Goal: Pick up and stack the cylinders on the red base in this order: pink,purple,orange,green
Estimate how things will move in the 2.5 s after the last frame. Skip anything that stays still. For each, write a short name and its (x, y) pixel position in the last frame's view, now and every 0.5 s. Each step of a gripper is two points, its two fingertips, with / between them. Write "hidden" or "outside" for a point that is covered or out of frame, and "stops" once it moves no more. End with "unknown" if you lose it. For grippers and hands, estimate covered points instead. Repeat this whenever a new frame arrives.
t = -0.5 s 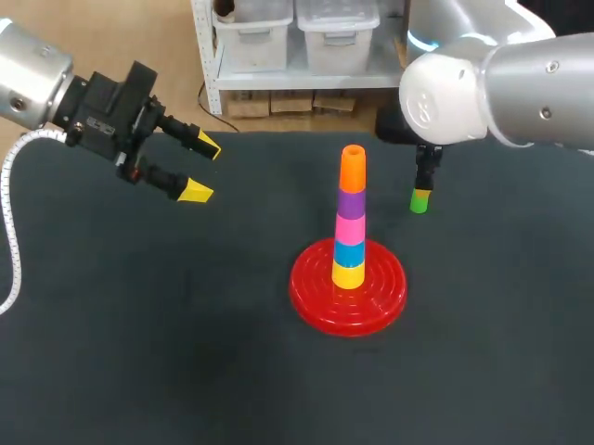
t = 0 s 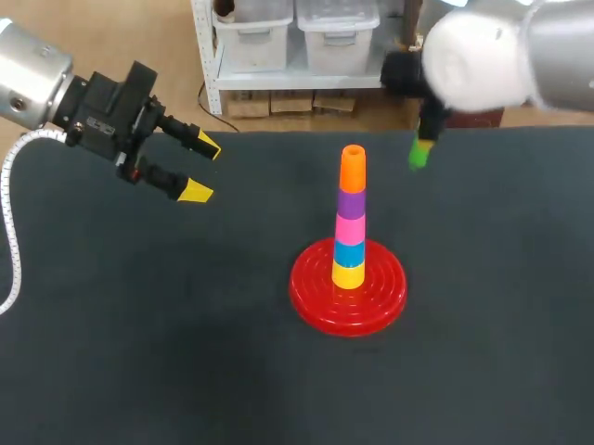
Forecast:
green cylinder: (420, 153) (405, 143) (390, 134) (375, 129) (362, 134) (356, 141)
robot's right gripper: (426, 133)/(425, 123) (405, 76)/(398, 63) (407, 109)/(392, 98) (385, 106)/(366, 99) (372, 113)/(353, 109) (362, 119)/(343, 114)

